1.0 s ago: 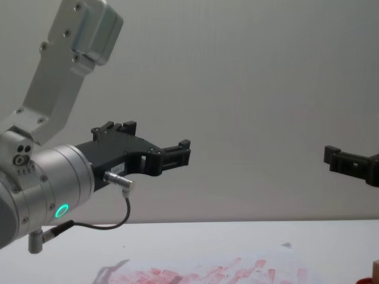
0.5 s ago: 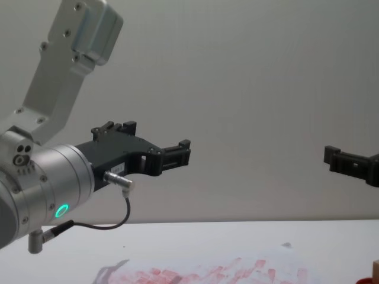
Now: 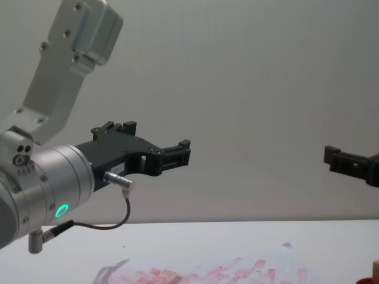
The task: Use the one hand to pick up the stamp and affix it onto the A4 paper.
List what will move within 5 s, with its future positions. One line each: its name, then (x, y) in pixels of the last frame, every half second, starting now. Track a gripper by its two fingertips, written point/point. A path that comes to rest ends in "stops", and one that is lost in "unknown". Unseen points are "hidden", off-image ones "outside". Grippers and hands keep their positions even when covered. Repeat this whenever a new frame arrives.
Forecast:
wooden block stamp: (377, 273) (377, 273) (377, 273) (377, 273) (377, 273) (377, 273) (377, 273) (377, 272) (370, 244) (334, 241) (302, 248)
right gripper: (329, 154)/(378, 137) (360, 175)/(378, 158) outside outside outside outside (375, 275)/(378, 266) (375, 274)/(378, 267) (365, 241)/(378, 234) (327, 237)/(342, 230) (294, 244)/(309, 237)

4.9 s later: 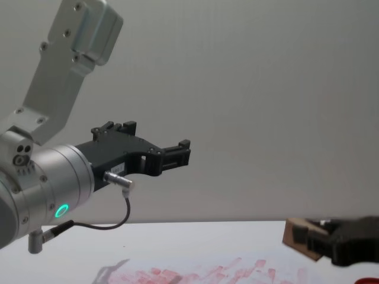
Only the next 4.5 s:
wooden block stamp: (305, 239) (290, 282) (288, 265) (286, 249) (308, 230) (359, 229) hidden hidden hidden (376, 272)
white paper with red marks: (210, 272) (210, 272) (205, 270) (201, 269) (198, 270) stops
right gripper: (297, 234)/(313, 227) (282, 283)/(297, 280) (280, 265)/(295, 260) (278, 246)/(294, 240) (299, 225)/(315, 218) outside outside outside outside (369, 273)/(378, 267)

